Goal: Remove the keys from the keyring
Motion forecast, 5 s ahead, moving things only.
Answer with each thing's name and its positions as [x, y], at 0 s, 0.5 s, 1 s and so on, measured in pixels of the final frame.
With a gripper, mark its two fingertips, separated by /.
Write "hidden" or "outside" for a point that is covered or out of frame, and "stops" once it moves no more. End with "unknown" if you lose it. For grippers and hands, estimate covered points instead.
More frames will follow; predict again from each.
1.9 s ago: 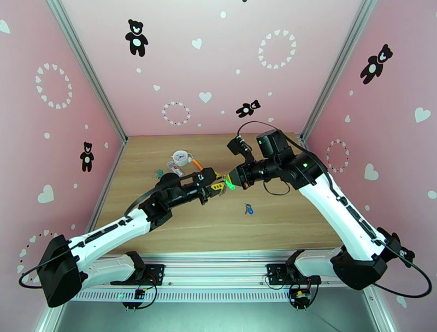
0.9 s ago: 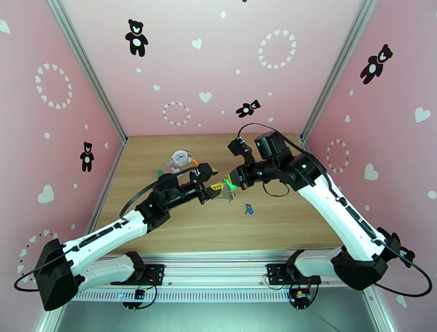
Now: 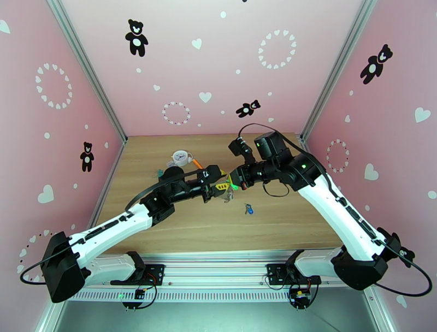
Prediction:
metal keyring plate with small rings: [225, 191] [226, 190] [227, 190] [226, 189] [225, 185] [226, 183] [227, 184] [228, 186] [229, 186] [227, 183] [224, 180]
left gripper: [227, 174]/[229, 184] [227, 175]/[229, 184] [228, 176]/[229, 184] [229, 178]/[229, 183] [229, 178]/[229, 180] [229, 177]/[229, 179] [229, 177]/[229, 179] [230, 177]/[230, 179] [230, 177]/[230, 179] [228, 174]/[228, 176] [226, 172]/[226, 174]

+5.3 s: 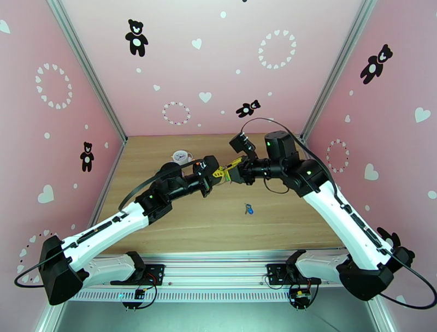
key with green tag: [229, 178] [229, 177] [231, 180] [233, 185] [232, 188] [230, 189] [230, 191] [230, 193] [232, 193] stops
metal keyring plate with small rings: [223, 178] [223, 178] [225, 182] [226, 186] [227, 189] [229, 191] stops
left gripper: [225, 170]/[225, 172] [225, 170]/[225, 172] [227, 173]/[227, 175] [228, 176]/[228, 178] [224, 175]/[226, 182] [215, 172]/[221, 186] [225, 177]/[227, 194] [228, 179]/[229, 192] [230, 181]/[230, 190] stops
right gripper: [224, 169]/[225, 171] [223, 169]/[223, 171] [226, 173]/[226, 174] [228, 177]/[228, 178] [229, 178]/[229, 180] [229, 178]/[230, 180] [229, 181]/[230, 182] stops

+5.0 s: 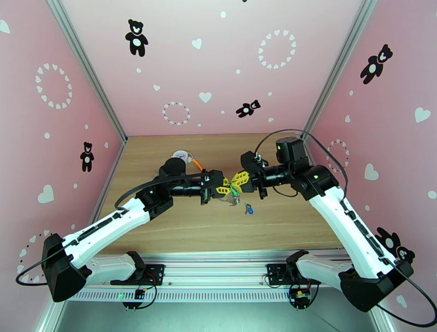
key with green tag: [234, 192] [234, 189] [233, 186] [233, 186] [236, 189] [236, 189] [238, 190] [241, 188] [242, 187] [240, 186] [237, 184]
left gripper: [231, 183]/[231, 190] [230, 179]/[231, 189] [229, 175]/[231, 187] [229, 177]/[231, 190] [232, 176]/[234, 188] [234, 177]/[234, 186] [234, 180]/[234, 184] [234, 180]/[234, 182] [234, 177]/[234, 179] [233, 174]/[232, 176] [231, 171]/[231, 174]
right gripper: [229, 183]/[230, 184] [229, 180]/[229, 181] [229, 177]/[229, 178] [232, 176]/[232, 178] [232, 179]/[233, 180] [232, 180]/[233, 181] [233, 180]/[234, 182] [234, 180]/[235, 181] [236, 177]/[237, 179] stops

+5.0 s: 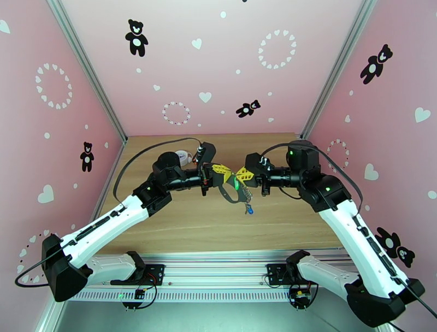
key with green tag: [237, 184] [231, 190] [232, 191] [233, 191] [233, 191] [233, 191] [231, 192] [238, 191] [244, 189] stops
metal keyring plate with small rings: [235, 189] [226, 191] [228, 197] [230, 197] [226, 193] [228, 192] [224, 190] [216, 192] [209, 196] [211, 203] [212, 205]
left gripper: [231, 171]/[231, 174] [224, 173]/[227, 183] [227, 178]/[227, 193] [231, 179]/[231, 192] [231, 180]/[231, 190] [230, 181]/[231, 187] [227, 180]/[228, 183] [219, 180]/[219, 182] [210, 182]/[210, 184] [204, 184]/[202, 188] [181, 177]/[179, 182]
right gripper: [235, 175]/[236, 176] [231, 180]/[231, 181] [230, 182]/[231, 183] [229, 181]/[230, 182] [230, 181]/[230, 182] [230, 180]/[230, 181] [226, 183]/[226, 185] [235, 185]/[235, 186] [244, 185]/[245, 186] [244, 181]/[247, 183] [260, 174]/[268, 174]

